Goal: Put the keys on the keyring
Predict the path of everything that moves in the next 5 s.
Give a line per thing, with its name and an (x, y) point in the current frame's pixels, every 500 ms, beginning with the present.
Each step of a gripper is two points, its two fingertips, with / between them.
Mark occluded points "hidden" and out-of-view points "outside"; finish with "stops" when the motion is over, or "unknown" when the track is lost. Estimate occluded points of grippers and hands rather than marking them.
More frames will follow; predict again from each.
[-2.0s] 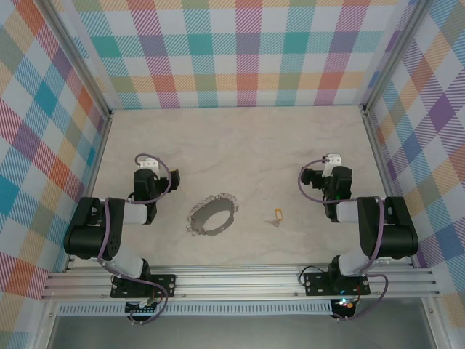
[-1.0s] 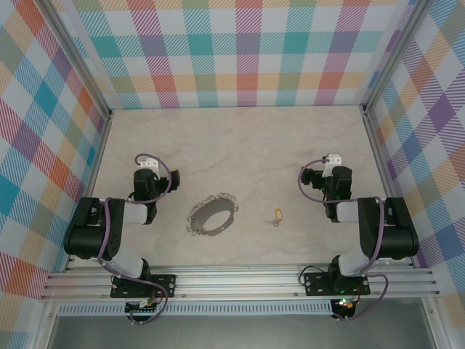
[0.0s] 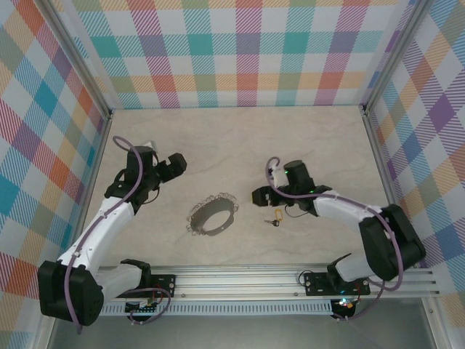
robot's left gripper: (159, 171)/(181, 161) (166, 182)/(187, 171) (169, 184)/(190, 173) stops
robot's right gripper: (252, 197)/(263, 195) (235, 210)/(242, 207) (232, 210)/(239, 208) (234, 211)/(237, 210) (233, 211)/(237, 210) (231, 208)/(236, 206) (228, 210)/(232, 208) stops

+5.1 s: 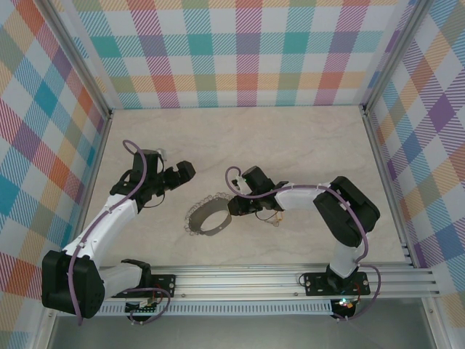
oval metal keyring holder: (211, 214) (212, 214) (219, 206) (229, 189) (229, 180) (232, 180) (233, 177) (233, 178) (234, 176) (234, 171) (233, 170)
robot's left gripper: (172, 182)/(192, 171) (172, 181)/(192, 170) (169, 181)/(190, 170) (196, 159)/(208, 155) (227, 150)/(230, 149) (230, 148)/(232, 147) (234, 152)/(237, 152) (238, 156)/(241, 156) (240, 158)/(243, 158) (242, 152)/(244, 153) (244, 150)/(244, 150)
robot's right gripper: (229, 210)/(233, 209) (231, 210)/(233, 210) (232, 201)/(233, 200) (241, 167)/(241, 166) (242, 156)/(242, 156) (243, 160)/(243, 160) (244, 157)/(244, 157) (244, 157)/(244, 157) (244, 155)/(244, 155) (245, 152)/(245, 151) (246, 150)/(246, 149)

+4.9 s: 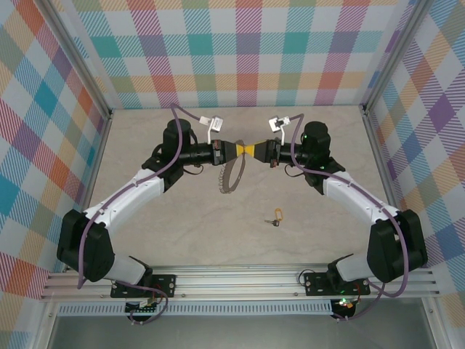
oval metal keyring holder: (232, 168) (236, 179) (220, 196) (219, 202) (219, 207) (219, 207) (219, 207) (219, 207) (230, 196) (247, 176) (243, 172)
robot's left gripper: (244, 150)/(244, 150) (236, 157)/(244, 158) (211, 159)/(224, 158) (211, 161)/(225, 161) (214, 163)/(228, 162) (215, 163)/(228, 162) (215, 164)/(229, 163) (216, 164)/(229, 163) (216, 163)/(229, 162) (213, 154)/(224, 154) (223, 144)/(229, 145)
robot's right gripper: (246, 150)/(246, 149) (244, 157)/(245, 157) (231, 174)/(232, 174) (235, 187)/(235, 187) (240, 196)/(246, 197) (244, 202)/(251, 201) (240, 203)/(246, 201) (240, 200)/(243, 200) (242, 201)/(242, 201) (242, 168)/(243, 167) (241, 153)/(242, 153)

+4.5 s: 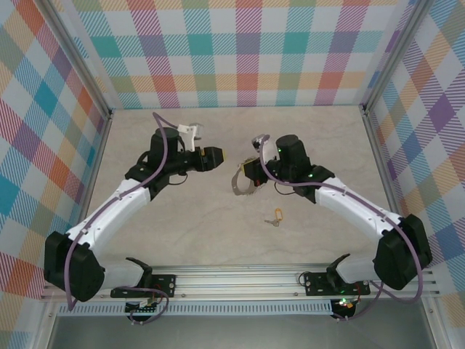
oval metal keyring holder: (247, 176) (243, 172) (238, 168) (235, 166) (235, 168) (235, 169) (236, 167) (238, 164) (239, 168) (241, 173) (243, 171)
robot's left gripper: (213, 153)/(224, 153) (223, 144)/(229, 145) (229, 143)/(233, 144) (232, 142)/(235, 143) (235, 141)/(236, 142) (235, 145)/(236, 145) (234, 146)/(234, 146) (234, 146)/(234, 146) (238, 148)/(238, 148) (238, 150)/(238, 150) (241, 151)/(241, 151)
robot's right gripper: (243, 167)/(243, 167) (241, 153)/(242, 153) (240, 147)/(240, 147) (239, 145)/(239, 145) (238, 144)/(238, 143) (244, 141)/(248, 138) (259, 142)/(267, 142) (258, 148)/(266, 148) (257, 148)/(263, 146) (258, 154)/(260, 151) (255, 146)/(257, 143)

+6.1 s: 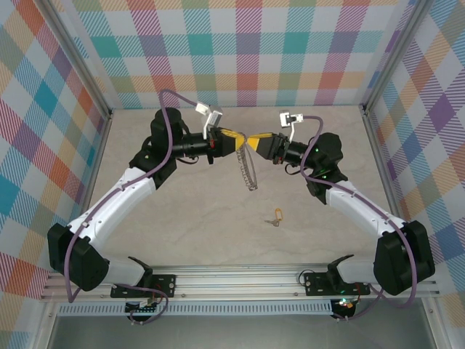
oval metal keyring holder: (246, 162) (245, 162) (243, 163) (245, 167) (244, 169) (243, 170) (241, 169) (237, 167) (232, 164) (227, 162) (227, 163)
robot's left gripper: (244, 140)/(244, 140) (243, 139)/(244, 139) (239, 141)/(242, 145) (227, 138)/(230, 146) (236, 147)/(238, 152) (241, 146)/(242, 151) (243, 147)/(243, 150) (243, 149)/(243, 151) (243, 150)/(243, 150) (233, 147)/(233, 147) (225, 150)/(225, 150)
robot's right gripper: (248, 140)/(249, 139) (246, 140)/(246, 140) (244, 142)/(244, 142) (248, 147)/(248, 147) (246, 150)/(246, 150) (246, 149)/(246, 149) (246, 150)/(246, 149) (246, 149)/(246, 149) (246, 149)/(246, 149) (262, 156)/(270, 154) (282, 211)/(293, 216)

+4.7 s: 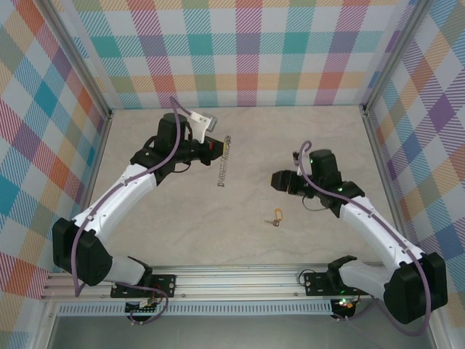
oval metal keyring holder: (225, 161) (229, 165) (232, 169) (233, 171) (233, 172) (234, 171) (241, 167) (250, 168) (251, 174) stops
key with yellow tag: (276, 218) (276, 218) (276, 218) (276, 218) (275, 215) (269, 185) (260, 163) (260, 159) (264, 167) (265, 173) (265, 177)
robot's left gripper: (226, 146)/(226, 146) (227, 149)/(227, 149) (231, 154)/(231, 154) (232, 156)/(232, 156) (232, 156)/(232, 156) (232, 156)/(232, 156) (242, 152)/(242, 152) (250, 151)/(250, 151) (252, 160)/(252, 160) stops
robot's right gripper: (271, 180)/(281, 182) (283, 213)/(293, 218) (277, 213)/(285, 218) (278, 216)/(281, 217) (279, 212)/(279, 213) (271, 173)/(271, 173) (268, 146)/(268, 146) (262, 147)/(263, 147) (267, 154)/(267, 154) (269, 159)/(269, 159) (268, 171)/(268, 171)

